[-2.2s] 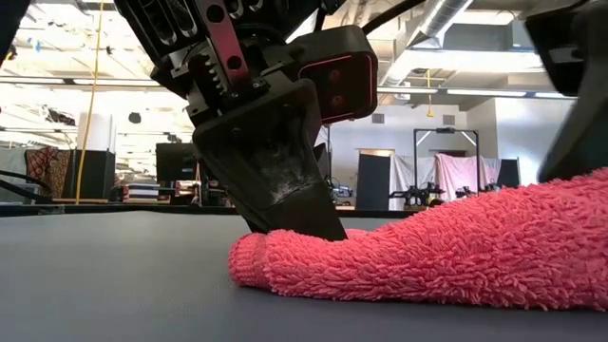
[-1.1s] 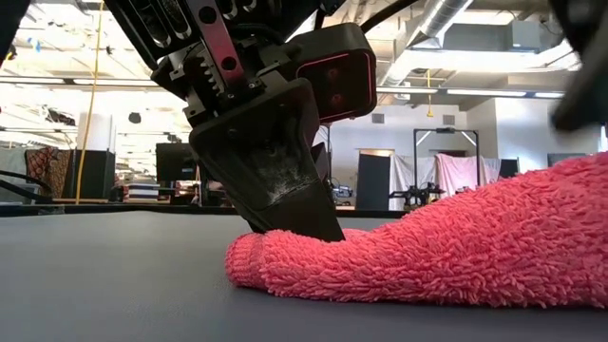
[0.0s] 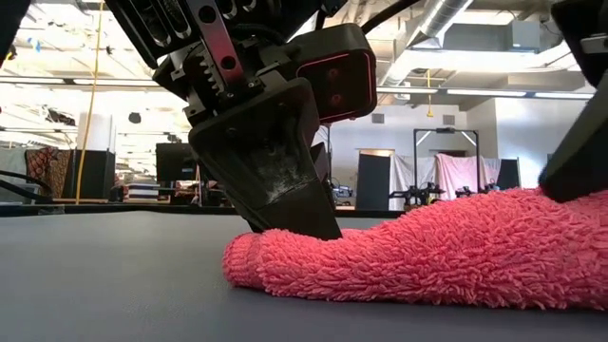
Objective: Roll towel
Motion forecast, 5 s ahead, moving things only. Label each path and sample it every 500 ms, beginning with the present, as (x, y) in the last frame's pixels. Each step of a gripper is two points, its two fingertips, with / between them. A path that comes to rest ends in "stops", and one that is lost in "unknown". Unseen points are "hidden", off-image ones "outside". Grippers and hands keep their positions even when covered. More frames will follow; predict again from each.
pink towel: (454, 254) (447, 259) (440, 264) (453, 261) (471, 250) (475, 248) (474, 249) (472, 249) (475, 254) (478, 255) (485, 259)
left gripper: (331, 257)/(295, 250) (331, 257)/(296, 249) (331, 256)/(296, 249) (305, 225)/(313, 216) (351, 139)/(342, 127) (401, 165)/(401, 139) (439, 217)/(449, 182) (434, 238)/(409, 225) (419, 228)/(327, 234) (428, 230)/(298, 231) (453, 233)/(312, 221)

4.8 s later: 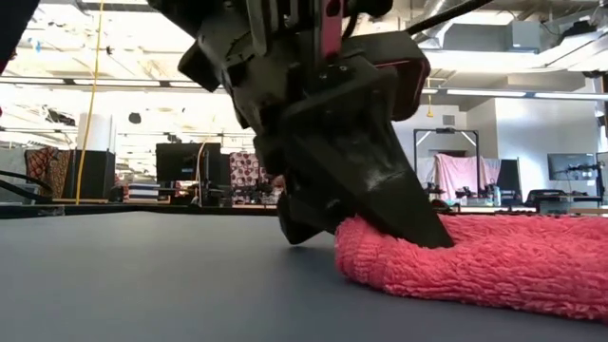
pink towel: (485, 262) (486, 248) (488, 230) (485, 240) (487, 267) (486, 263) (479, 258) (471, 256) (458, 254) (451, 254) (449, 255)
left gripper: (444, 250)/(300, 237) (474, 194)/(329, 183) (509, 129)/(359, 120) (548, 194)/(427, 157) (499, 258)/(434, 238) (477, 258)/(378, 238) (442, 253)/(310, 231) (422, 250)/(302, 230) (387, 252)/(298, 231) (369, 255)/(296, 233) (360, 246)/(296, 228)

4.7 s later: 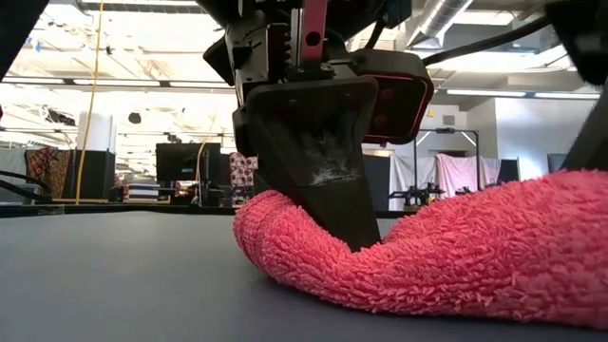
pink towel: (451, 255) (448, 255) (469, 256) (494, 258) (494, 256) (503, 263) (508, 273) (508, 272) (488, 256) (468, 240) (456, 231)
left gripper: (369, 255)/(296, 233) (355, 240)/(295, 225) (377, 167)/(311, 155) (424, 48)/(373, 39) (418, 279)/(486, 191) (433, 316)/(474, 229) (500, 307)/(505, 249) (485, 293)/(487, 258) (423, 279)/(426, 252) (361, 266)/(365, 245) (325, 258)/(329, 241)

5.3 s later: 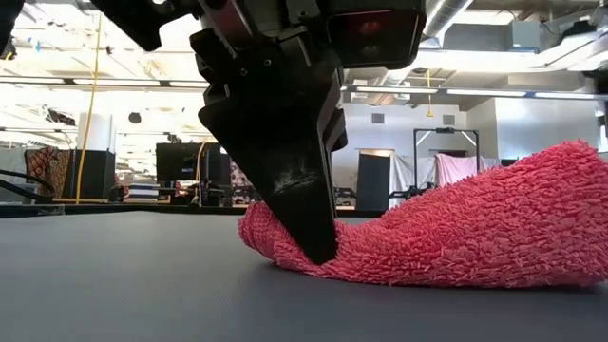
pink towel: (456, 231) (456, 231) (448, 244) (432, 246) (424, 229) (424, 226) (425, 227) (427, 230) (434, 238) (433, 242) (444, 240)
left gripper: (326, 257)/(331, 240) (326, 256)/(331, 239) (327, 256)/(331, 239) (350, 250)/(350, 233) (327, 194)/(343, 184) (349, 198)/(368, 180) (382, 217)/(401, 188) (410, 241)/(425, 199) (418, 274)/(416, 220) (427, 267)/(411, 228) (445, 263)/(412, 231)
right gripper: outside (584, 160)/(523, 147) (598, 206)/(567, 191) (604, 241)/(579, 231) (606, 254)/(579, 234) (606, 256)/(579, 235) (606, 256)/(579, 235) (606, 256)/(579, 235) (606, 256)/(580, 235) (606, 256)/(581, 235) outside

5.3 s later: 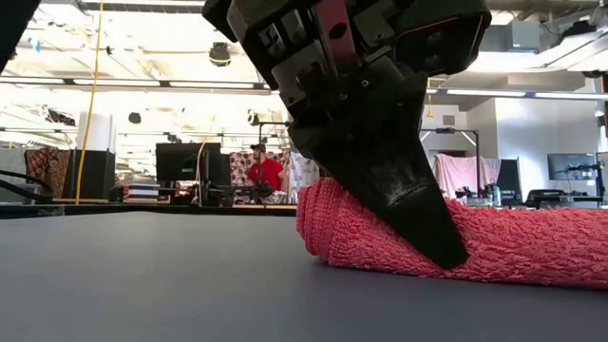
pink towel: (451, 239) (449, 239) (447, 239) (450, 235) (453, 232) (454, 228) (454, 228) (467, 240) (474, 245) (483, 238) (484, 236)
left gripper: (456, 261)/(413, 233) (456, 261)/(413, 233) (449, 258)/(410, 230) (414, 241)/(392, 216) (379, 224)/(374, 201) (377, 127)/(362, 117) (431, 140)/(413, 134) (430, 204)/(416, 199) (409, 226)/(397, 221) (403, 227)/(392, 222) (400, 227)/(390, 222)
right gripper: outside outside (606, 278)/(579, 233) outside outside outside outside outside (600, 226)/(606, 214) outside outside

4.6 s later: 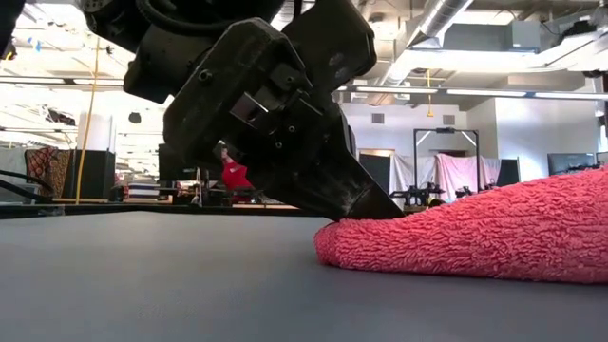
pink towel: (485, 236) (484, 236) (483, 236) (483, 237) (470, 244) (467, 250) (477, 245) (481, 242) (475, 231) (470, 234) (468, 236)
left gripper: (402, 227)/(391, 221) (399, 228)/(389, 222) (396, 228)/(387, 222) (396, 228)/(387, 222) (396, 228)/(387, 222) (394, 230)/(387, 224) (387, 232)/(389, 225) (375, 218)/(377, 212) (348, 144)/(318, 139) (420, 90)/(402, 81) (425, 191)/(435, 160)
right gripper: outside outside (602, 186)/(606, 176) (594, 208)/(542, 170) (606, 237)/(579, 218) outside outside outside outside outside outside

